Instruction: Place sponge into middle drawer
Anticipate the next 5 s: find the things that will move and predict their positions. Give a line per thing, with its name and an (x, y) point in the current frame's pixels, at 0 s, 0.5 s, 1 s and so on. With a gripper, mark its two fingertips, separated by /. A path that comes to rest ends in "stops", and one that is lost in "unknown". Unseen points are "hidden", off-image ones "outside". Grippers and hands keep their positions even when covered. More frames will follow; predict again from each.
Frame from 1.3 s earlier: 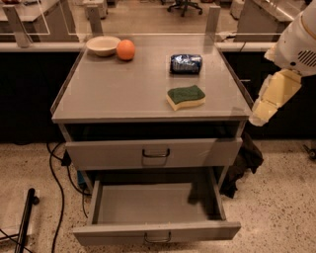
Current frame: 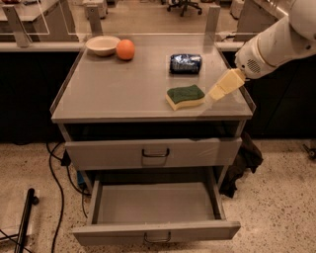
robot gripper: (207, 102)/(236, 62) (200, 103)/(229, 66) (193, 105)/(222, 70) (185, 107)/(213, 73) (175, 109)/(202, 77) (168, 111)/(194, 80) (168, 112)/(194, 81) (169, 111)/(194, 82) (170, 110)/(192, 85) (171, 109)/(189, 88) (179, 110)/(196, 86)

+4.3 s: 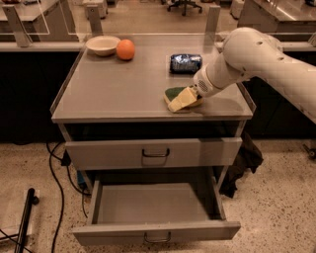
green and yellow sponge: (184, 98) (186, 98) (193, 98) (197, 103) (201, 107) (202, 120) (198, 148) (196, 154) (191, 166) (187, 178) (184, 184)
robot gripper: (171, 109)/(189, 87) (176, 110)/(193, 87) (187, 111)/(202, 85) (191, 117)/(207, 89) (195, 123)/(211, 93) (197, 137)/(212, 105) (194, 167)/(205, 132) (192, 172)/(203, 137) (188, 183)/(198, 149) (183, 195)/(193, 161) (180, 200)/(190, 168)

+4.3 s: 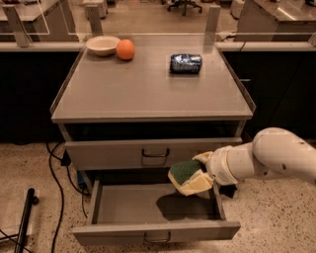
green and yellow sponge: (188, 175) (185, 182) (182, 188) (180, 194) (178, 198) (177, 203) (175, 204) (173, 203) (171, 199) (169, 198) (168, 199)
robot gripper: (184, 193)/(194, 159) (181, 198)/(191, 166) (179, 204)/(188, 172) (176, 209)/(185, 178) (175, 213)/(183, 183) (173, 218)/(182, 187) (172, 218)/(180, 188) (170, 216)/(178, 187) (167, 212)/(175, 184) (166, 211)/(171, 184) (166, 211)/(171, 185)

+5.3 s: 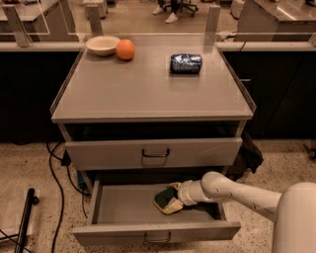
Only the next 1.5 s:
robot gripper: (165, 212)/(171, 185) (165, 212)/(171, 185) (165, 214)/(172, 182) (164, 217)/(175, 178)

